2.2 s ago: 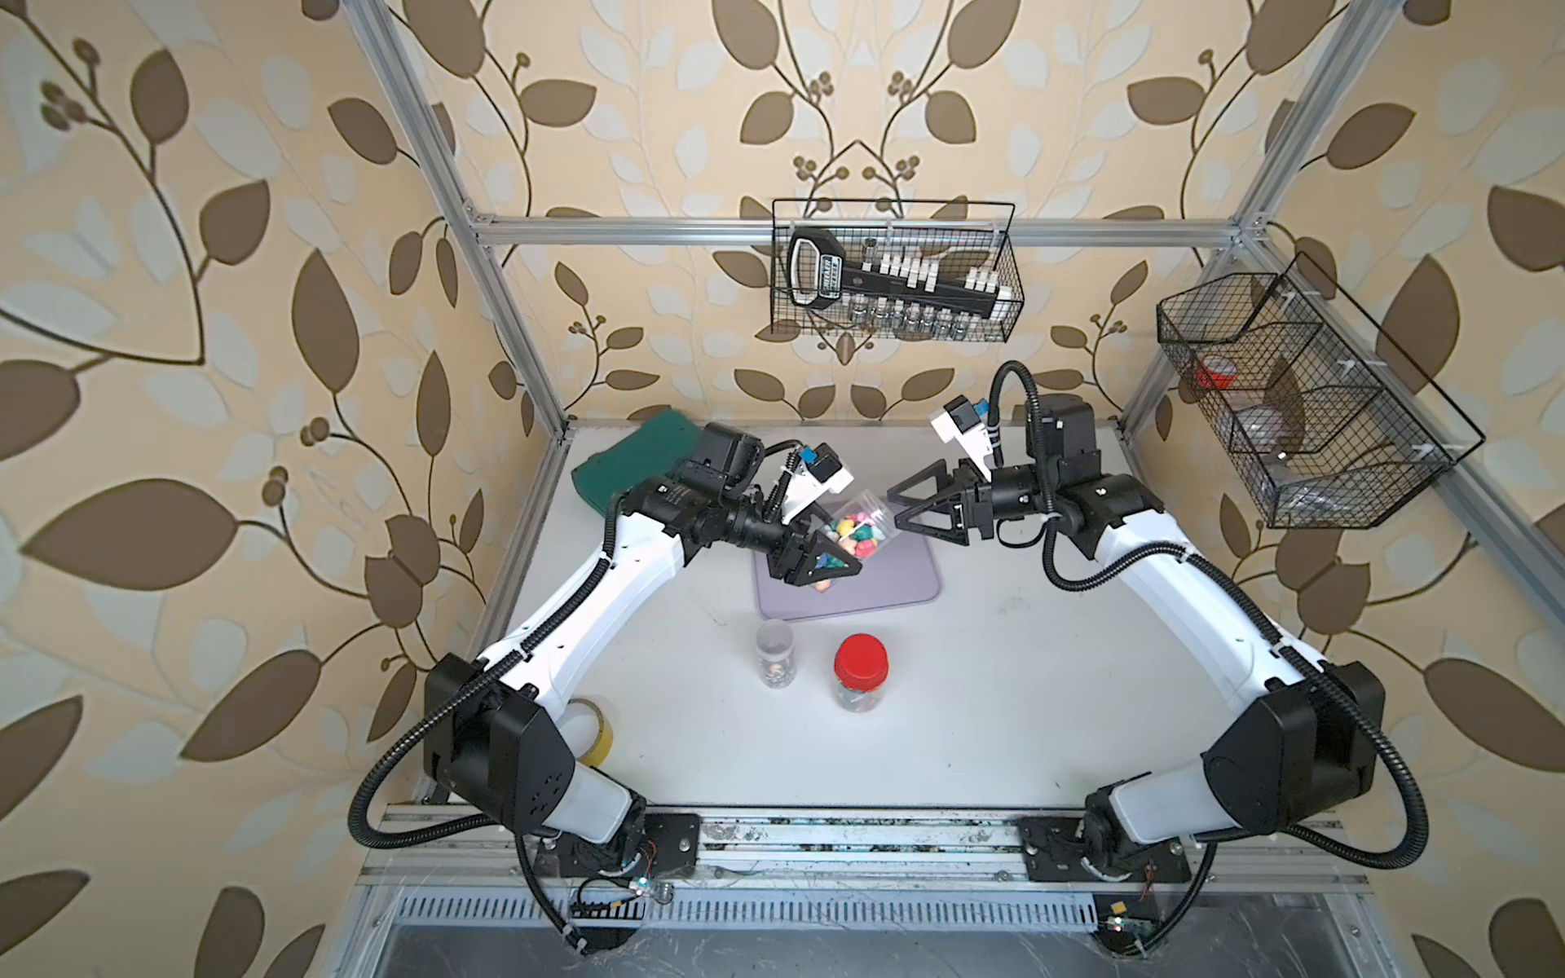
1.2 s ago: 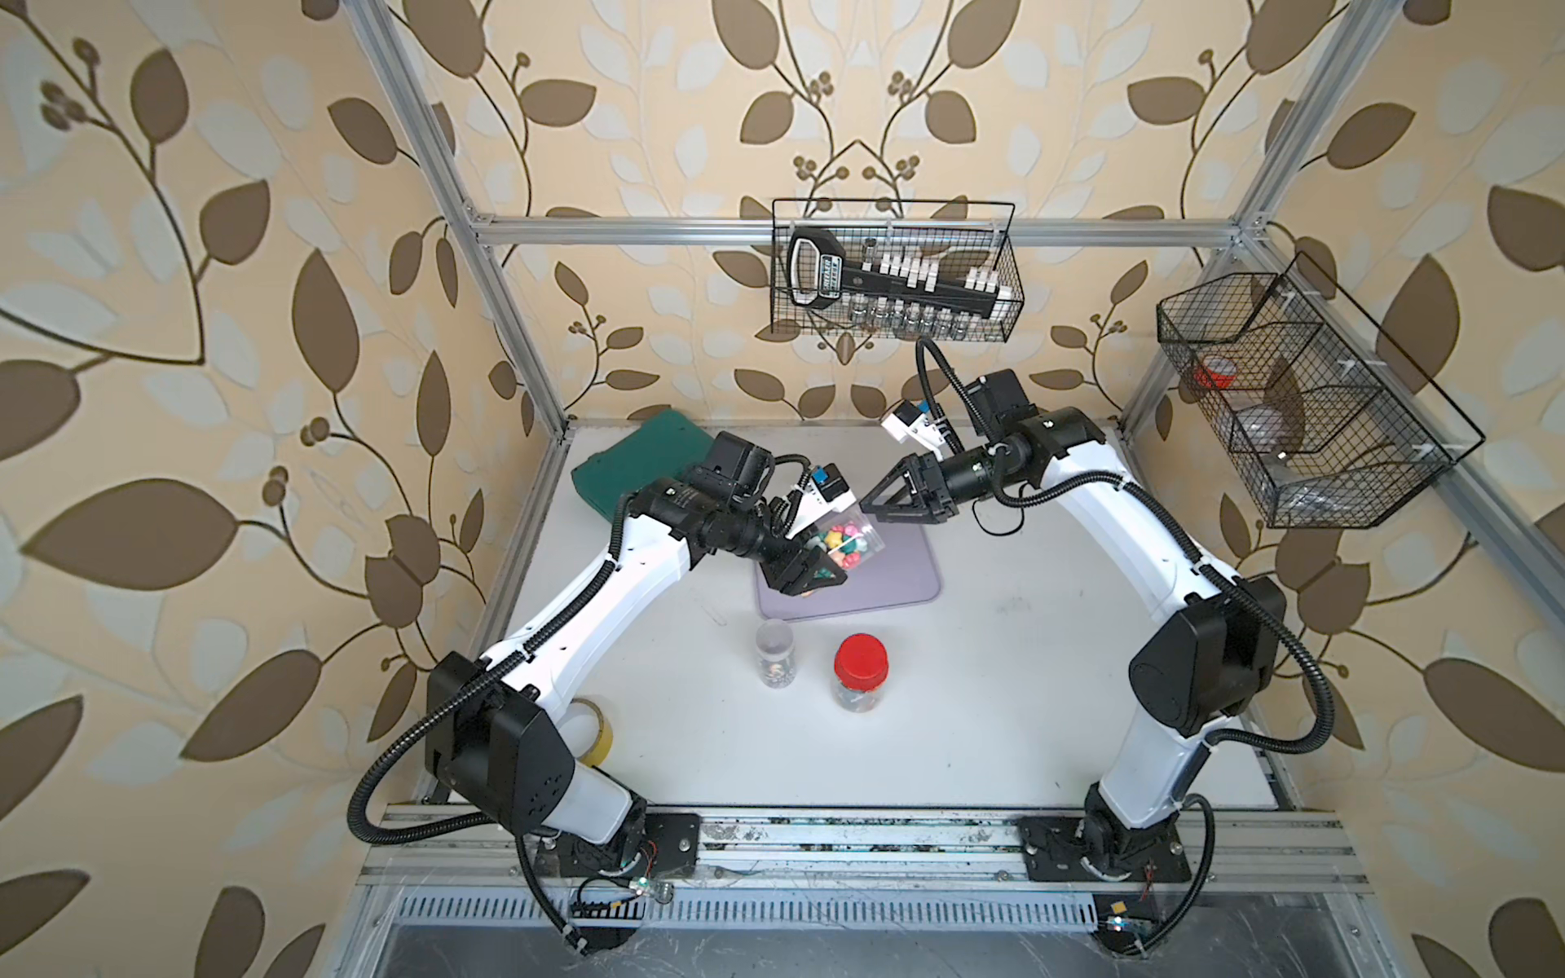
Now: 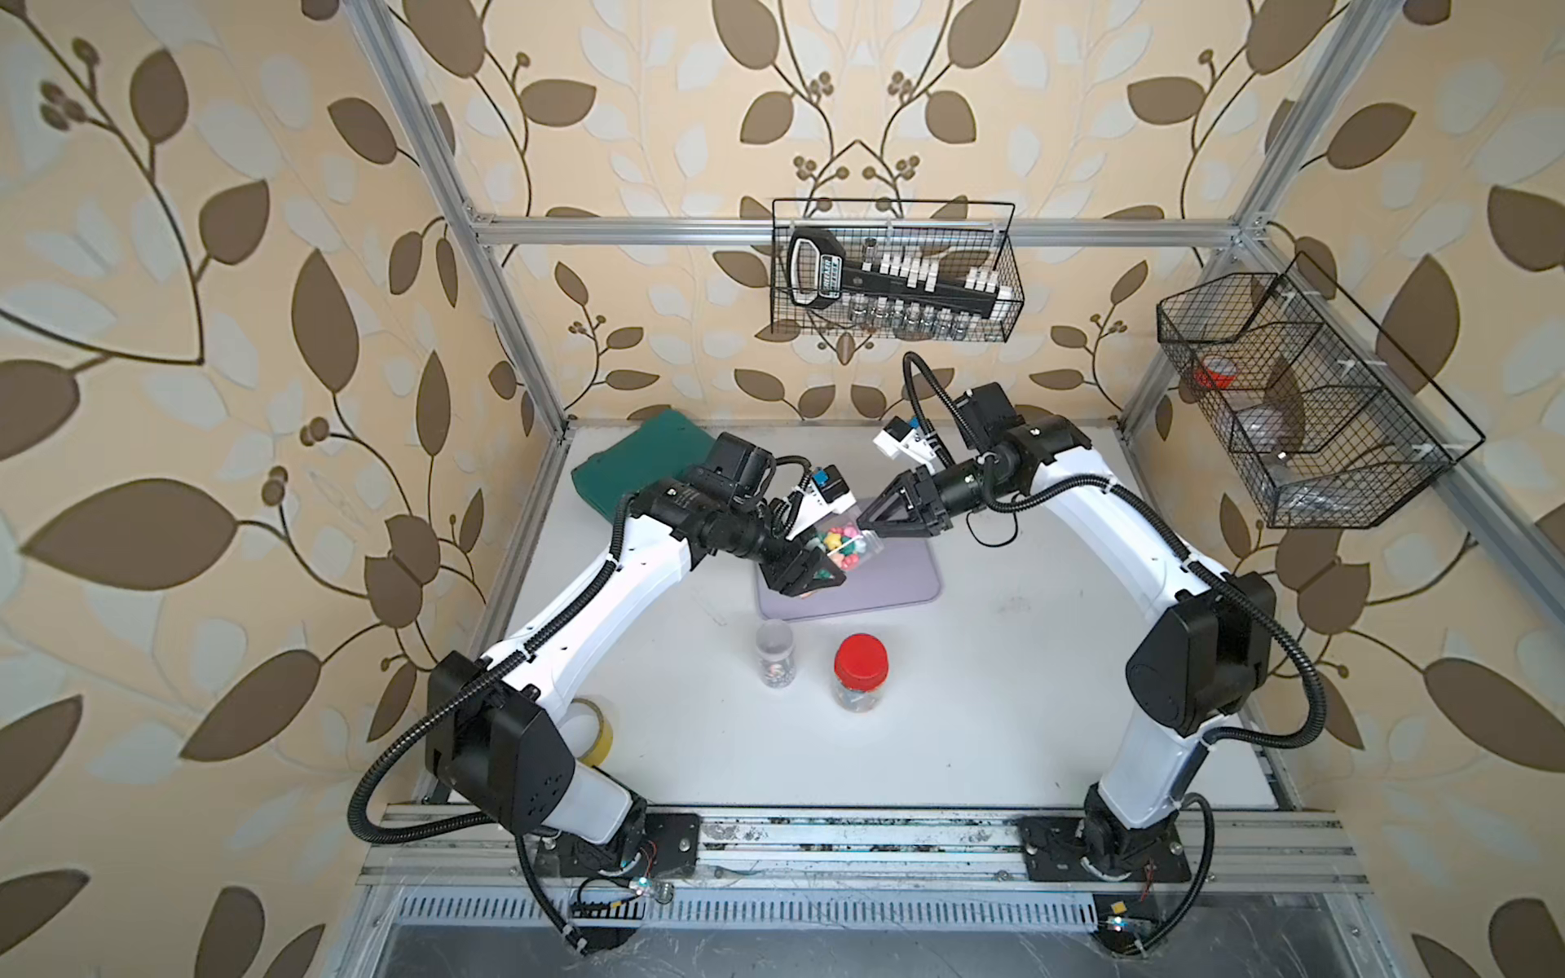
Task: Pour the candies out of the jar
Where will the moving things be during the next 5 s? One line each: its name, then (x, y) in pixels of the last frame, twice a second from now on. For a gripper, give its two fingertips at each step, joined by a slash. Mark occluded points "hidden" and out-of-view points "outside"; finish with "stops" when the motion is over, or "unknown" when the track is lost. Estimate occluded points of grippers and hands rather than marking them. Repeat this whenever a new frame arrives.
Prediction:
robot's left gripper: (825, 547)/(841, 578) (835, 550)/(850, 579) (842, 559)/(856, 585) (848, 558)/(860, 584) (856, 552)/(867, 579) (856, 551)/(867, 578) (843, 543)/(858, 573) stops
robot's right gripper: (860, 524)/(869, 532) (868, 531)/(873, 530) (876, 541)/(874, 530) (884, 542)/(879, 525) (893, 535)/(888, 518) (887, 538)/(880, 518) (913, 477)/(920, 484) (878, 516)/(895, 530) stops

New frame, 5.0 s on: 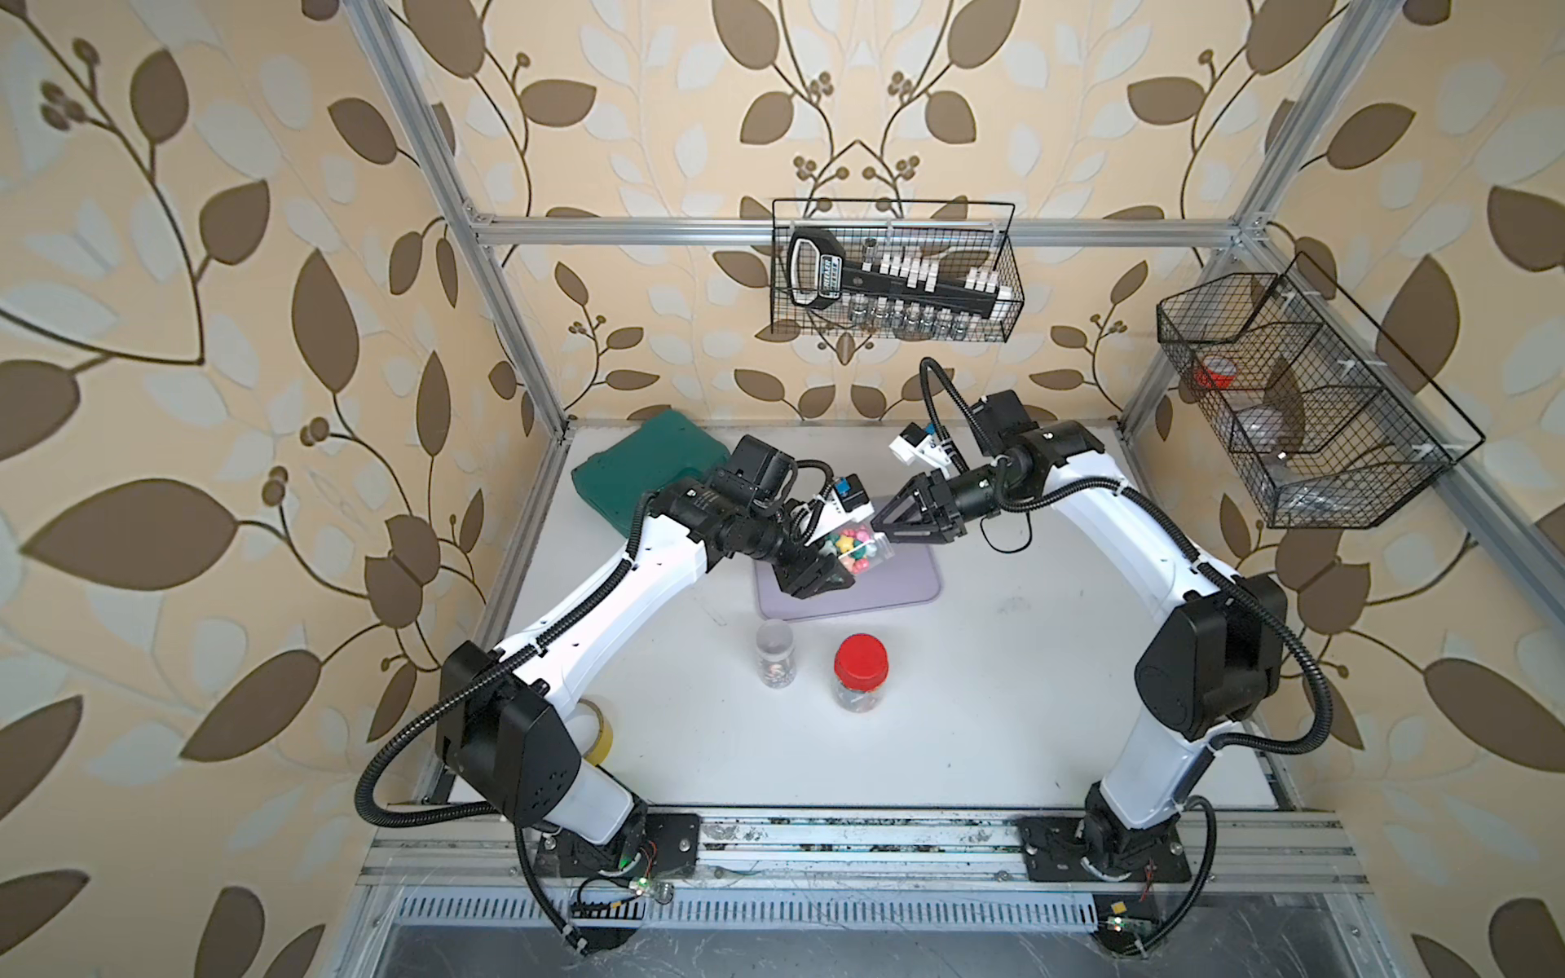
robot's left gripper: (836, 548)/(851, 582) (836, 548)/(851, 582) (835, 549)/(850, 583) (835, 548)/(850, 582) (835, 546)/(851, 580) (835, 546)/(851, 580) (836, 550)/(851, 585) (845, 558)/(860, 589) (854, 558)/(868, 587) (860, 550)/(874, 579) (866, 541)/(880, 571)
robot's right gripper: (874, 525)/(884, 536) (874, 527)/(883, 538) (874, 528)/(883, 539) (873, 527)/(882, 538) (873, 525)/(880, 538) (874, 525)/(880, 537) (874, 531)/(879, 541) (882, 539)/(882, 540) (895, 539)/(889, 532) (904, 533)/(897, 524) (910, 522)/(905, 513)

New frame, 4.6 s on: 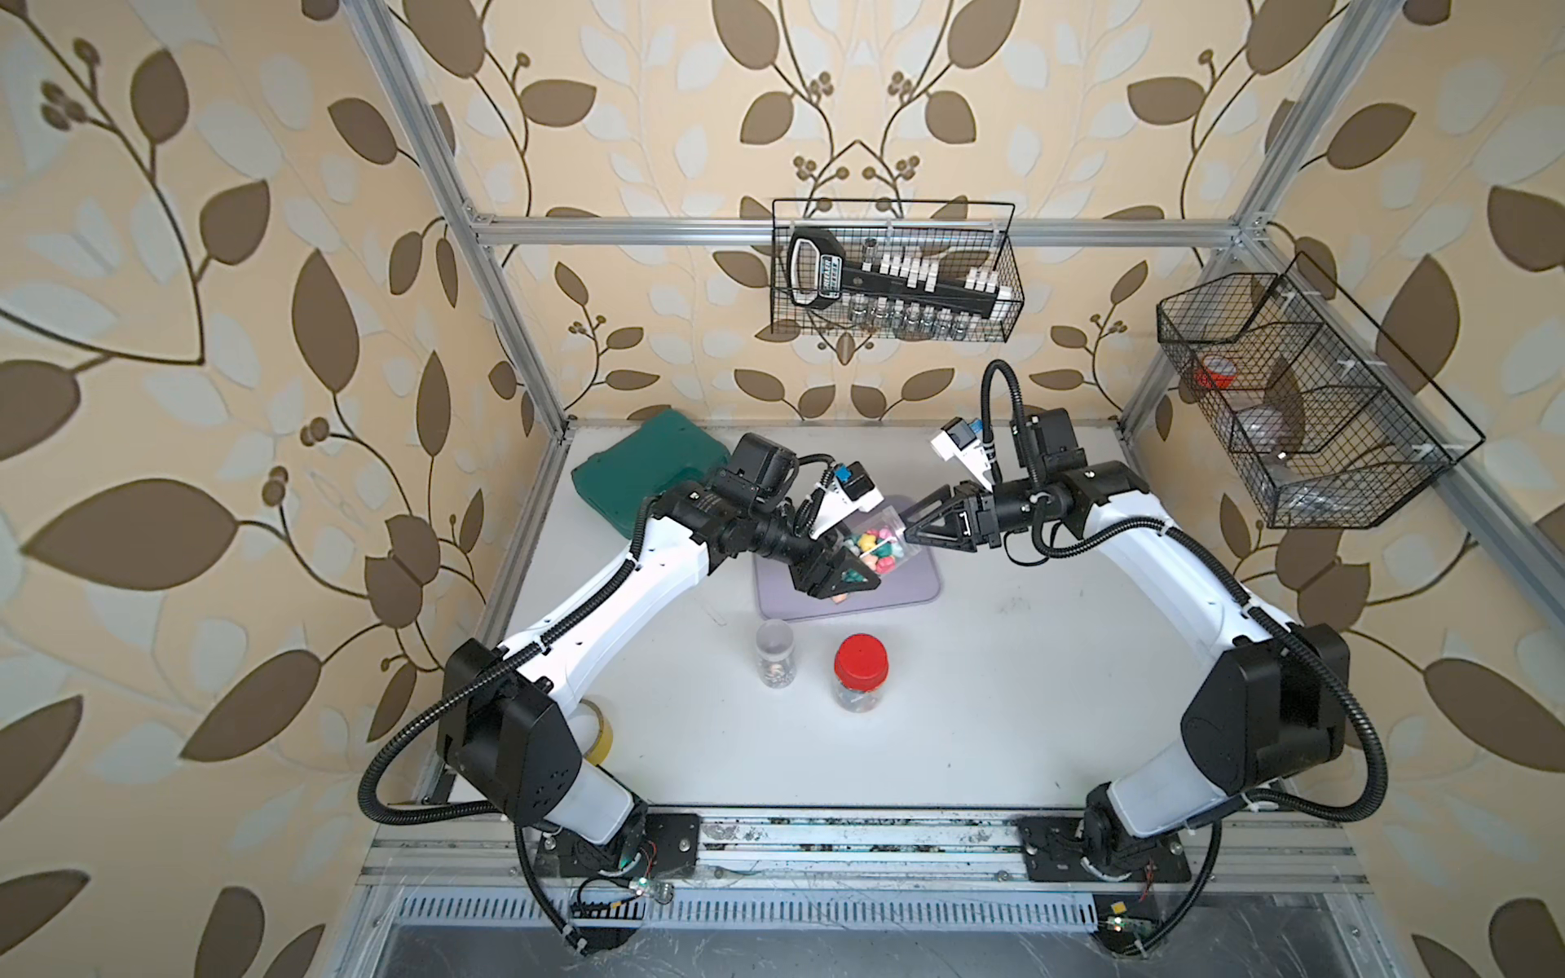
robot's right gripper: (906, 533)/(900, 524) (912, 520)/(907, 511) (914, 514)/(910, 507) (914, 512)/(910, 507) (918, 492)/(923, 497) (884, 510)/(900, 526) (870, 525)/(882, 539) (870, 526)/(880, 538) (872, 528)/(880, 536) (878, 539)/(881, 538) (887, 545)/(884, 535)

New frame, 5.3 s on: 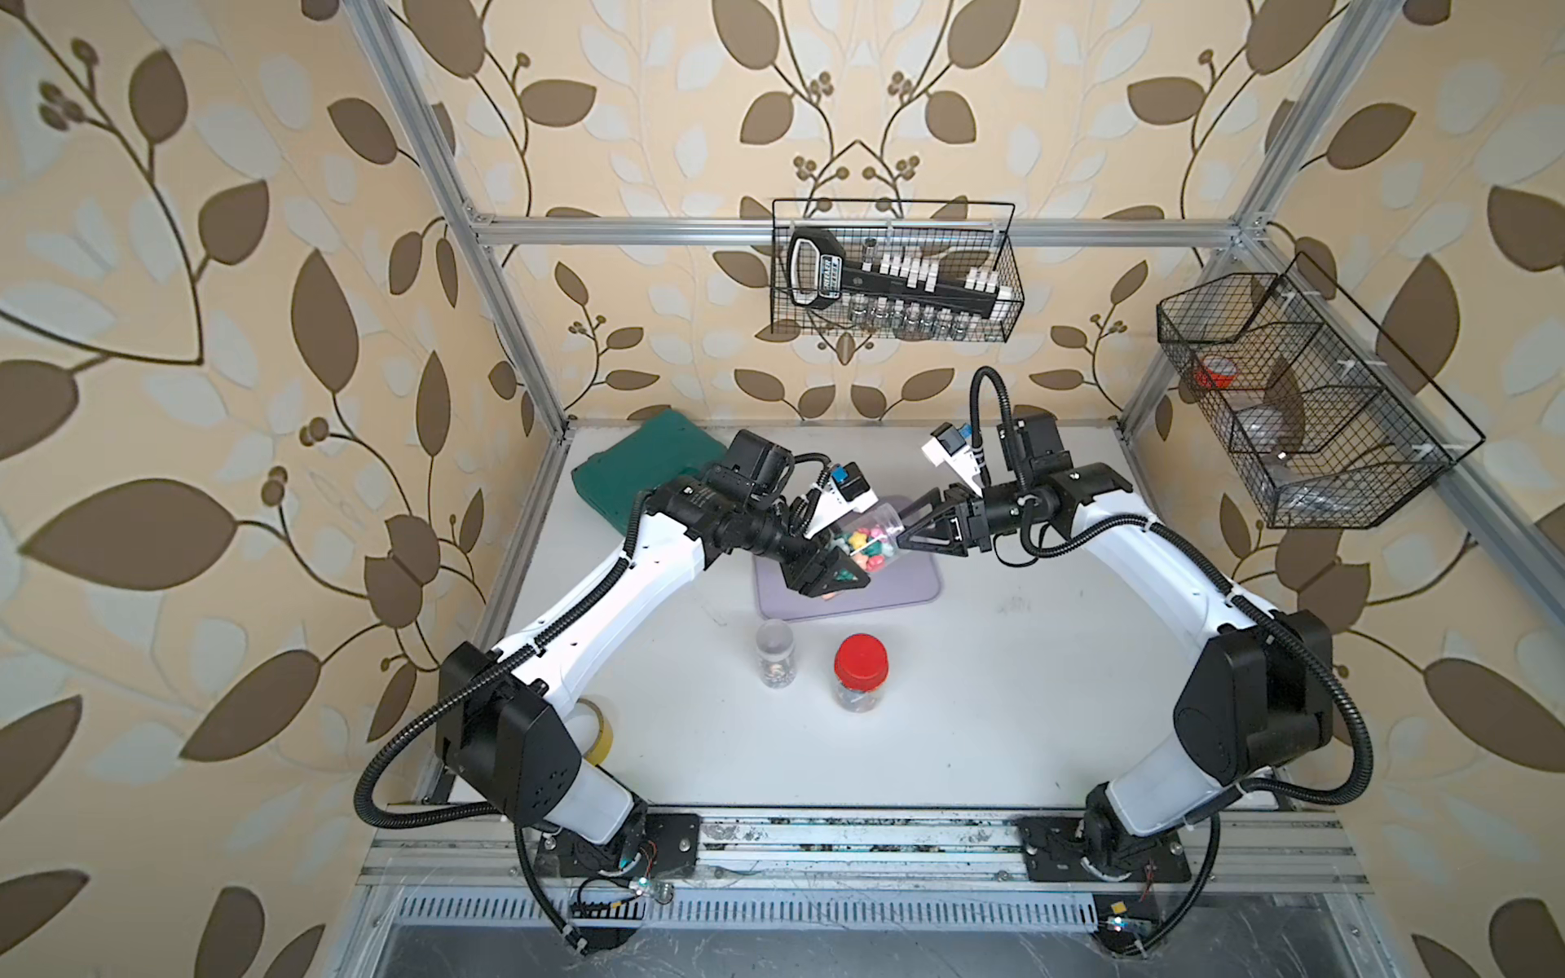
clear plastic lid: (895, 528) (902, 516) (939, 518) (956, 556) (964, 572) stops
robot's left gripper: (853, 550)/(867, 582) (858, 552)/(871, 583) (858, 551)/(871, 583) (858, 554)/(870, 585) (856, 559)/(869, 590) (853, 557)/(867, 587) (856, 563)/(871, 588) (846, 560)/(864, 582) (833, 563)/(853, 584) (825, 555)/(846, 578) (819, 558)/(840, 582)
robot's right gripper: (898, 539)/(891, 527) (906, 521)/(903, 511) (937, 515)/(959, 518) (955, 558)/(983, 561) (954, 568)/(989, 571) (951, 565)/(996, 570) (968, 557)/(1012, 568) (970, 560)/(1010, 573) (966, 556)/(1004, 570) stops

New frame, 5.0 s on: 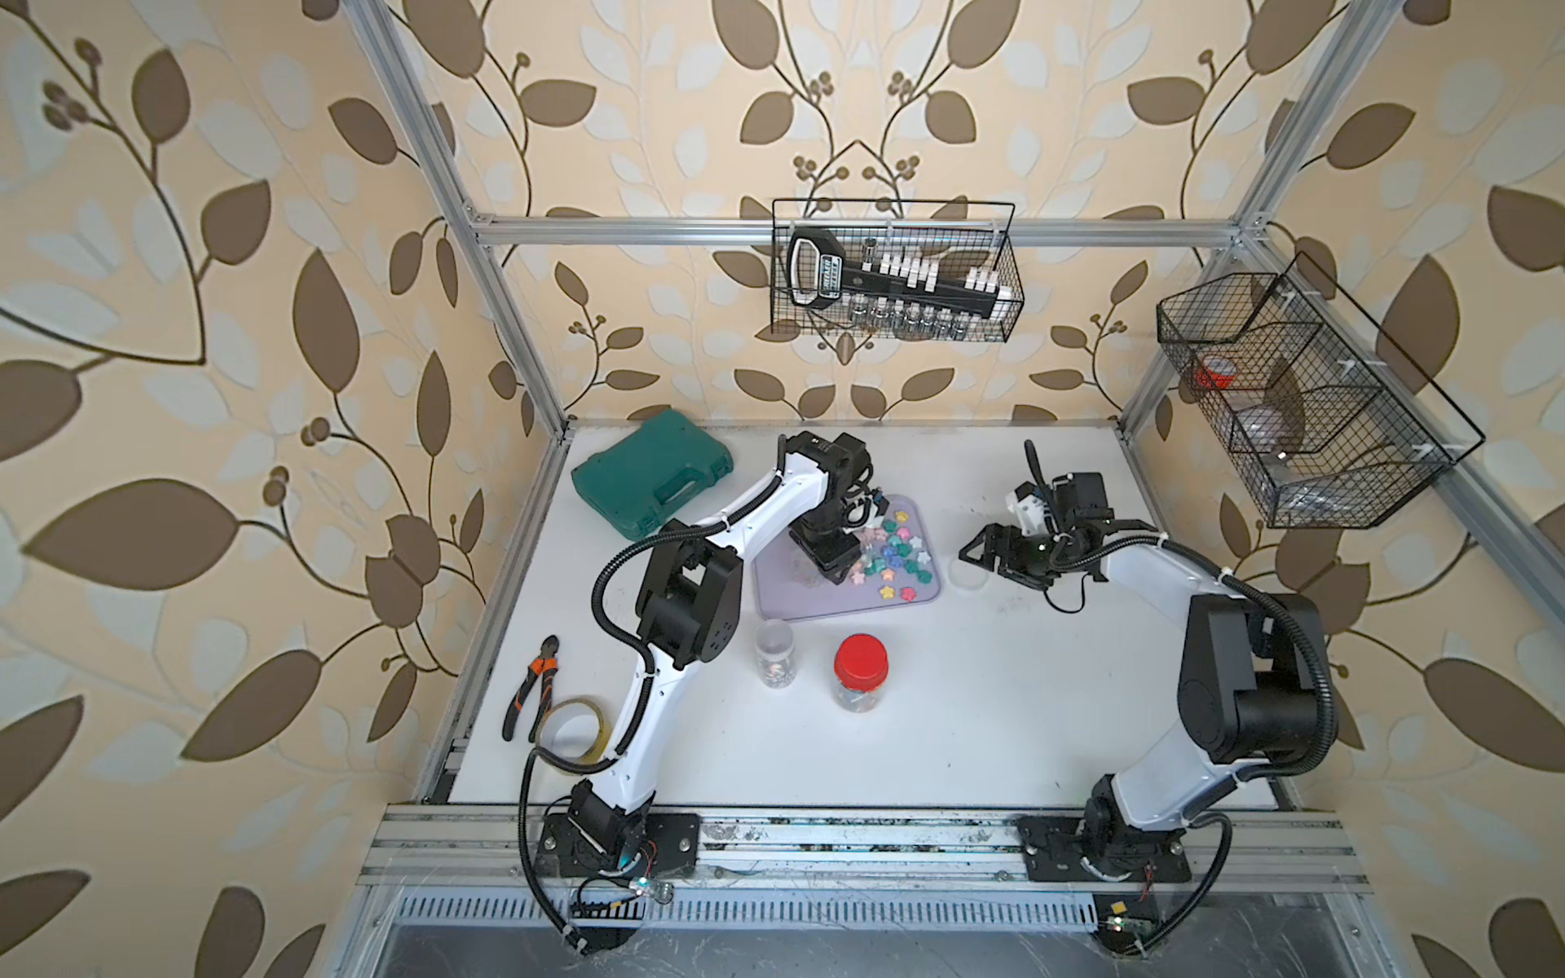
clear plastic jar: (853, 548) (853, 542) (853, 538) (853, 541) (854, 546) (863, 541) (863, 543) (898, 532) (933, 520) (955, 515) (957, 520)
robot's left gripper: (819, 558)/(840, 582) (813, 556)/(834, 582) (795, 547)/(815, 576) (802, 556)/(825, 584) (832, 553)/(852, 575) (857, 560)/(869, 581) (855, 560)/(867, 582) (852, 546)/(868, 580) (804, 507)/(845, 531) (757, 487)/(814, 499) (749, 493)/(808, 501)
robot's right gripper: (962, 555)/(997, 570) (961, 555)/(997, 570) (962, 556)/(997, 572) (957, 548)/(989, 560) (912, 521)/(930, 518) (880, 535)/(887, 529) (881, 538)/(882, 537) (885, 537)/(885, 537) (940, 485)/(941, 485) (955, 496)/(957, 496) (952, 507)/(955, 507)

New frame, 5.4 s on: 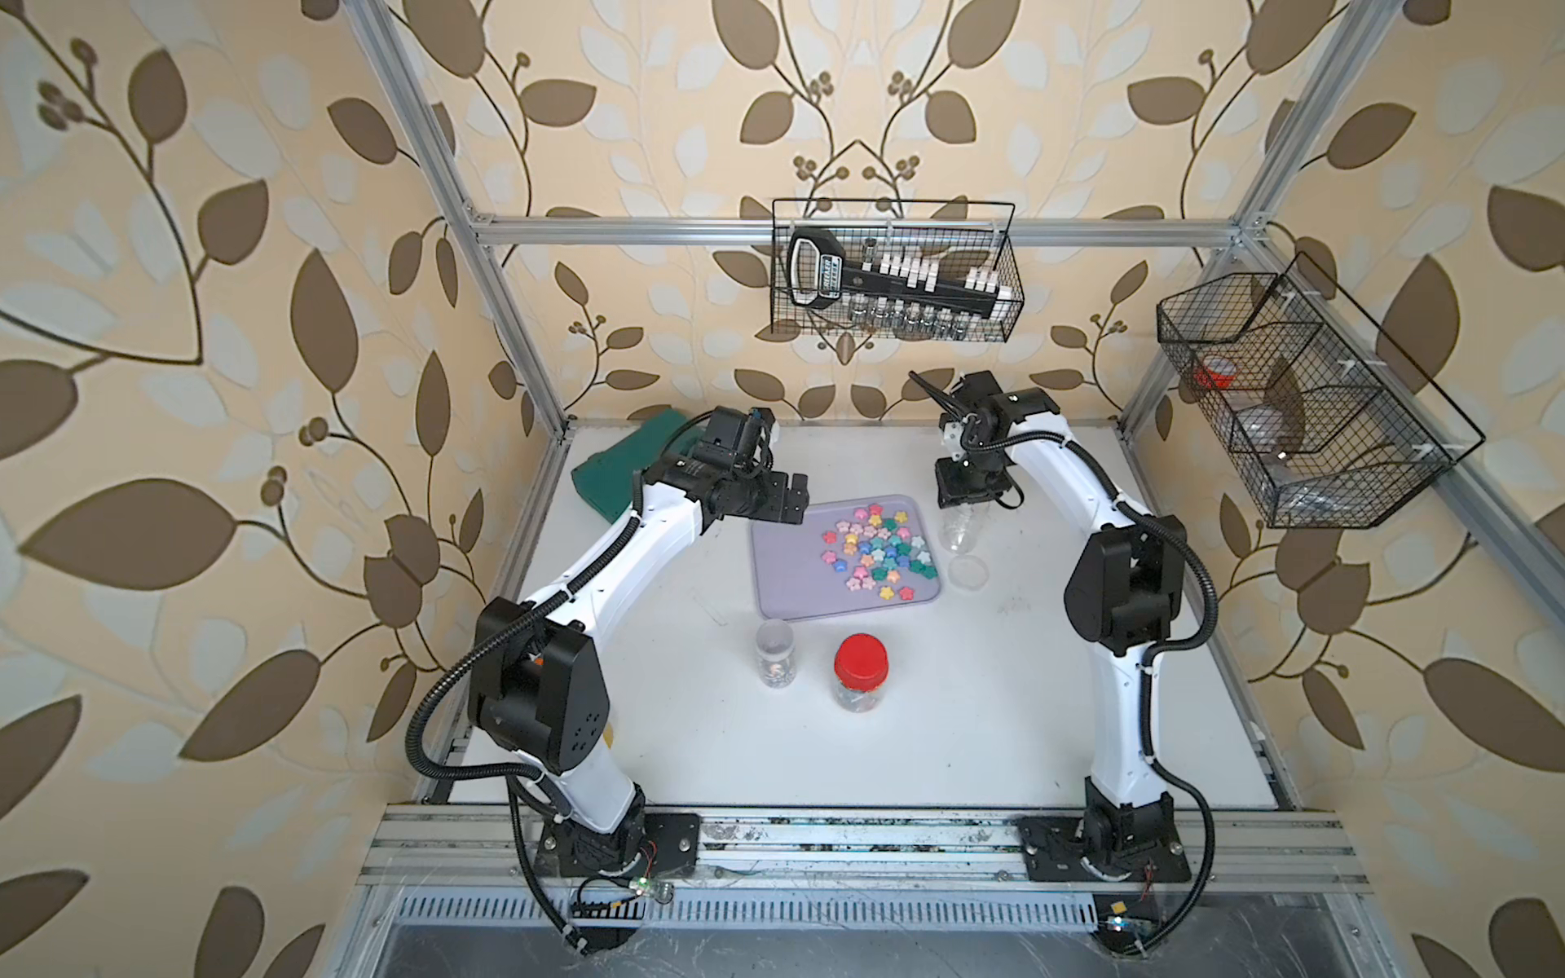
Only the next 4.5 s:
jar with red lid: (861, 672) (861, 672) (861, 672) (861, 672) (861, 672) (861, 672) (861, 669) (890, 644) (915, 628) (919, 626)
robot's left gripper: (748, 494)/(806, 501) (737, 492)/(797, 498) (726, 499)/(788, 506) (713, 500)/(776, 509) stops
robot's right gripper: (941, 504)/(966, 501) (932, 456)/(992, 446) (945, 490)/(1005, 481) (856, 607)/(904, 574) (840, 674)/(880, 636) (846, 676)/(880, 644) (850, 672)/(876, 646) (878, 638)/(907, 619) (902, 624)/(932, 606) (907, 627)/(943, 605)

